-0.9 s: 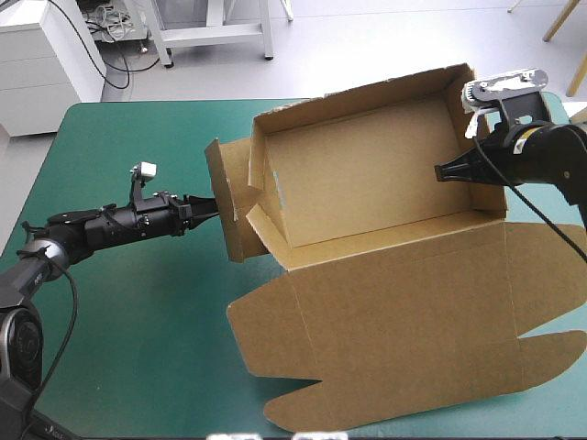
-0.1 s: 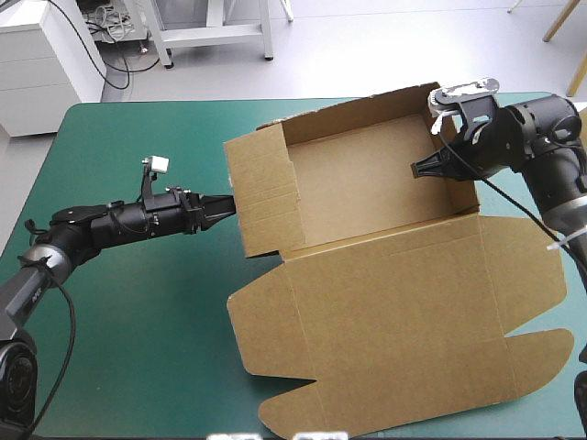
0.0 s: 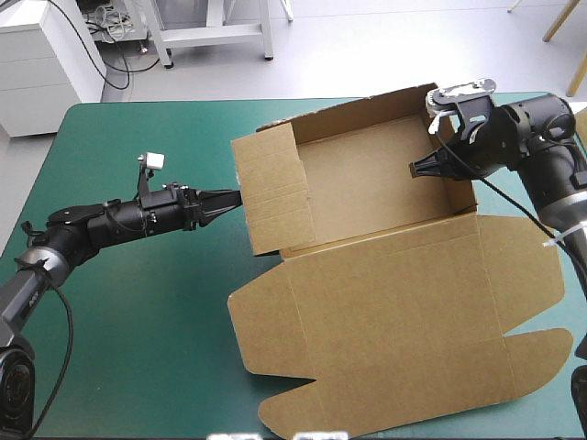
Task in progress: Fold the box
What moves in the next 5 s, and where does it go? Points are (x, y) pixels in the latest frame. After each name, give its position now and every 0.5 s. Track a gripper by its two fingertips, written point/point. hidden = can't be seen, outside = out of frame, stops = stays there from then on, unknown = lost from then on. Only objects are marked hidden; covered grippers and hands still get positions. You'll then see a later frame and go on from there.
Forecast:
brown cardboard box: (385, 266) (380, 266) (368, 261) (327, 272) (314, 279) (312, 293) stops
left gripper: (247, 192)/(247, 199) (245, 189)/(246, 197) (266, 183)/(267, 190) (237, 196)/(229, 200) (230, 195)/(221, 197) (235, 199)/(226, 201) (240, 195)/(224, 197) (246, 192)/(222, 194) (241, 170)/(215, 171) (211, 144)/(187, 140) (169, 186)/(154, 168)
right gripper: (441, 161)/(449, 159) (434, 160)/(443, 159) (424, 160)/(432, 158) (381, 179)/(389, 177) (370, 184)/(378, 182) (370, 196)/(378, 195) (367, 193)/(383, 190) (364, 189)/(387, 185) (369, 176)/(395, 171) (378, 162)/(405, 158) (377, 163)/(404, 158)

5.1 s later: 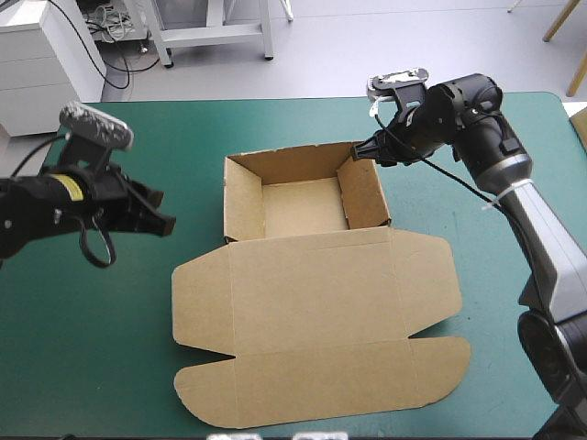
brown cardboard box: (314, 290) (314, 290) (315, 289) (353, 281) (407, 273) (462, 266) (514, 259) stops
left gripper: (161, 215)/(152, 191) (154, 337)/(144, 304) (147, 390)/(139, 340) stops
right gripper: (374, 165)/(401, 160) (363, 188)/(388, 184) (367, 198)/(376, 196) (400, 189)/(408, 187) outside outside outside (569, 133)/(585, 137) (530, 198)/(556, 196) (503, 277)/(532, 265) (491, 344)/(518, 321)

